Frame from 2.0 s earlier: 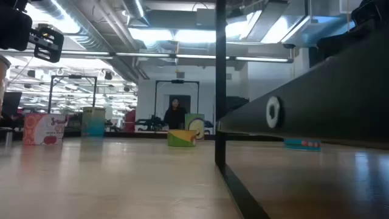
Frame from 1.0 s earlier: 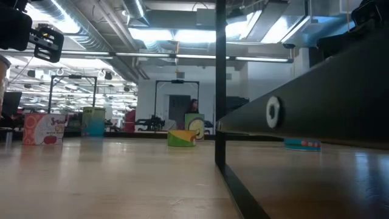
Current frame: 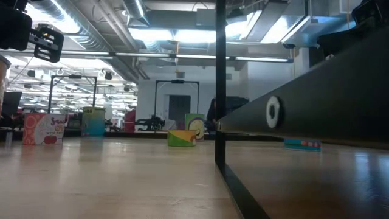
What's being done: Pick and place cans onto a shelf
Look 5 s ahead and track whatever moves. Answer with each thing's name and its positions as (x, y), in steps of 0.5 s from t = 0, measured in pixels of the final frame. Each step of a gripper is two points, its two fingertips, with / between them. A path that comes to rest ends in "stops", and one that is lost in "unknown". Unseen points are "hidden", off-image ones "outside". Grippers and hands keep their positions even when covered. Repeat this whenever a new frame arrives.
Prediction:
robot's left gripper: (17, 15)/(17, 15) (52, 26)/(52, 26) (79, 18)/(79, 18) (72, 1)/(72, 1) outside outside outside stops
robot's right gripper: (316, 39)/(316, 40) (311, 32)/(311, 32) (321, 14)/(320, 14) (335, 23)/(334, 23) (328, 13)/(327, 14) (327, 13)/(327, 14) (324, 20)/(323, 24) outside/(272, 8) outside/(223, 5) (192, 31)/(195, 38) (174, 75)/(179, 79)

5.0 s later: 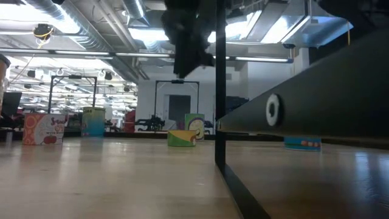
short green and yellow can: (182, 138) (182, 138) (182, 138) (182, 138) (183, 133) (185, 119) (188, 105) hidden hidden hidden hidden
robot's right gripper: (174, 75)/(179, 79) (170, 104)/(175, 107) (171, 123)/(177, 125) (168, 131)/(174, 132) (171, 135)/(174, 136) (172, 134)/(172, 134) (182, 98)/(182, 98) (211, 40)/(211, 40) outside outside outside

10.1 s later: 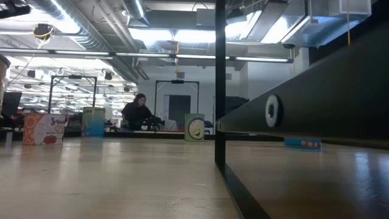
robot's left gripper: outside outside outside outside outside outside outside outside outside (91, 3)/(91, 3) outside

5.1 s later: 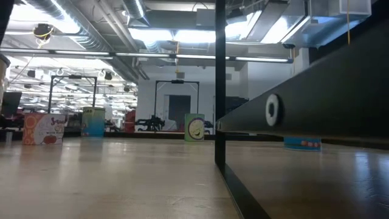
robot's left gripper: outside (218, 1)/(218, 1) outside outside outside outside outside outside outside outside outside

